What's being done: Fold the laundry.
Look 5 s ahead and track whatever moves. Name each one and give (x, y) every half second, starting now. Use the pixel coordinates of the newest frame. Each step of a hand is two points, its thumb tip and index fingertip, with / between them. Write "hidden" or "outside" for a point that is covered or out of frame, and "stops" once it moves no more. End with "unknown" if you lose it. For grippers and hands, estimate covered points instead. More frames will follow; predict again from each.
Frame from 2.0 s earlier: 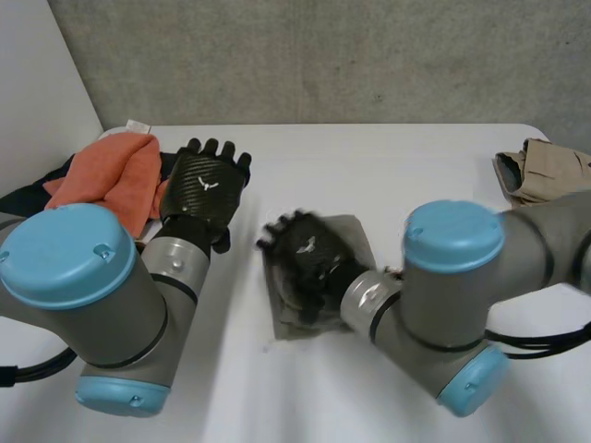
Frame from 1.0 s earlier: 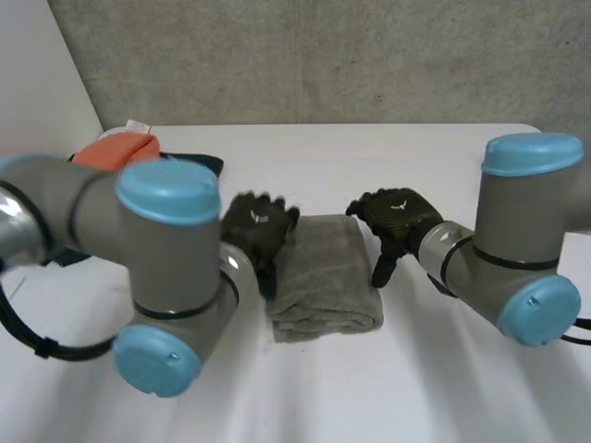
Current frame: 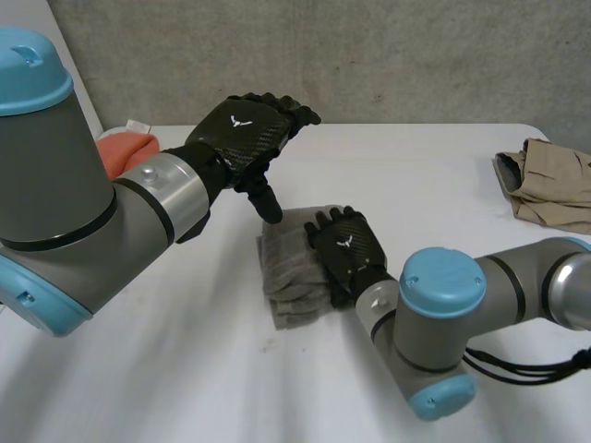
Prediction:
grey towel: (310, 265) (347, 233) (501, 108) (554, 166) stops
orange towel: (118, 186) (118, 186) (118, 186) (118, 186) (118, 186) (119, 186) (120, 186) (171, 193) (232, 215) (259, 254) (277, 272)
left robot hand: (275, 219)/(318, 120) (273, 220)/(315, 122) (278, 218)/(317, 117) (280, 234)/(319, 136) (286, 223)/(328, 117) (253, 215)/(289, 119) (159, 213)/(179, 151) (207, 218)/(219, 170) (260, 229)/(275, 179) (182, 242)/(204, 183) (153, 248)/(176, 184)
right robot hand: (337, 303)/(309, 227) (377, 249)/(360, 198) (526, 103)/(513, 52) outside outside outside (408, 275)/(380, 192) (424, 257)/(402, 173) (422, 256)/(401, 172) (376, 295)/(345, 219) (381, 317)/(347, 251)

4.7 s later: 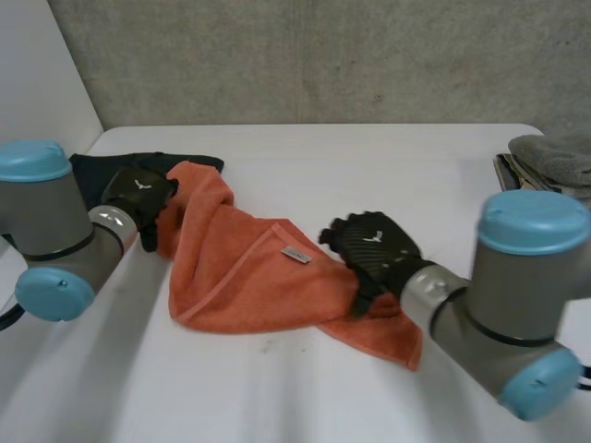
orange towel: (270, 269) (282, 274) (295, 279) (302, 287) (299, 286) (305, 161) (313, 166) (320, 235) (324, 242) (325, 241) (327, 237)
left robot hand: (151, 247)/(175, 185) (154, 248)/(177, 183) (158, 248)/(178, 182) (204, 233)/(232, 166) (231, 228)/(261, 183) (199, 100)/(211, 78) (202, 150)/(212, 113) (199, 255)/(219, 194) (194, 256)/(218, 196) (209, 240)/(234, 193) (206, 227)/(228, 183)
right robot hand: (357, 311)/(322, 238) (396, 321)/(364, 260) (435, 330)/(406, 282) (447, 333)/(399, 275) (377, 313)/(336, 268) (410, 132)/(394, 112) (446, 155)/(429, 121) (469, 262)/(447, 218) (489, 272)/(468, 228) stops

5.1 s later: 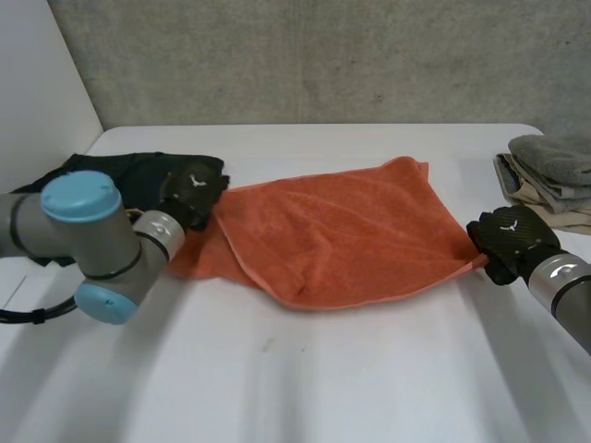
orange towel: (327, 236) (340, 311) (332, 274) (323, 182) (322, 233) (332, 286) (338, 273) (339, 265) (380, 267) (397, 270) (362, 272)
left robot hand: (205, 224)/(226, 181) (115, 374)/(148, 332) (159, 226)/(172, 198) (151, 187)/(160, 142) (128, 291)/(146, 250) (140, 305)/(156, 275) (163, 246)/(173, 211) (164, 242)/(174, 181) (163, 249)/(175, 180) (178, 249)/(192, 177) (208, 245)/(228, 166)
right robot hand: (492, 272)/(471, 230) (573, 329)/(540, 295) (506, 231)/(476, 195) (496, 185)/(474, 136) (532, 278)/(499, 231) (530, 289)/(494, 254) (501, 239)/(471, 193) (507, 268)/(479, 204) outside outside outside

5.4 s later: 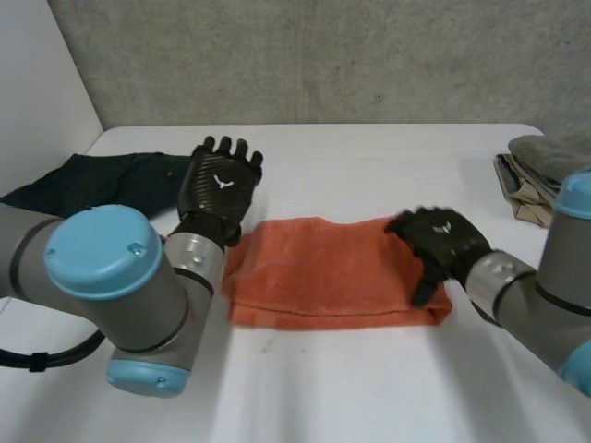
grey towel: (556, 170) (556, 170) (556, 170) (556, 170) (556, 170) (556, 170) (556, 170) (556, 170) (556, 170) (554, 182) (554, 180)
orange towel: (334, 274) (326, 276) (318, 279) (310, 280) (307, 280) (303, 280) (287, 242) (424, 191) (557, 58) (563, 152) (561, 150)
left robot hand: (233, 242)/(258, 157) (245, 267)/(269, 184) (256, 293)/(280, 212) (266, 305)/(291, 224) (265, 266)/(299, 174) (265, 227)/(307, 124) (263, 228)/(306, 126) (267, 228)/(306, 125) (264, 234)/(303, 132) (269, 245)/(306, 147) (269, 231)/(305, 127)
right robot hand: (418, 302)/(388, 228) (392, 305)/(363, 233) (366, 308)/(339, 237) (343, 313)/(317, 242) (334, 325)/(306, 250) (325, 338)/(295, 258) (310, 271)/(285, 222) (447, 187)/(425, 143) outside outside outside

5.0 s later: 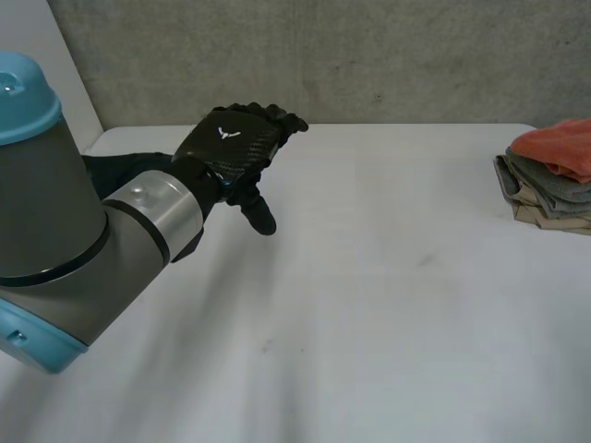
dark green shorts: (102, 201) (102, 201) (103, 201) (110, 202) (108, 203) (111, 201) (162, 212) (321, 303) (322, 327) (325, 333) (328, 334)
left robot hand: (269, 231)/(305, 127) (168, 164)/(221, 89) (77, 192)/(95, 147) (176, 190)/(194, 140) (262, 277)/(298, 211) (85, 204)/(91, 154) (149, 203)/(160, 166) (337, 282)/(358, 239) (242, 307)/(267, 225) (233, 323)/(255, 251) (245, 337)/(263, 286)
right robot hand: outside (392, 218)/(371, 126) (409, 276)/(380, 192) (431, 263)/(407, 180) (457, 246)/(440, 161) (453, 252)/(435, 169) (467, 244)/(451, 159) (505, 209)/(490, 124) (437, 238)/(393, 171) (406, 238)/(365, 191) (385, 231)/(354, 206)

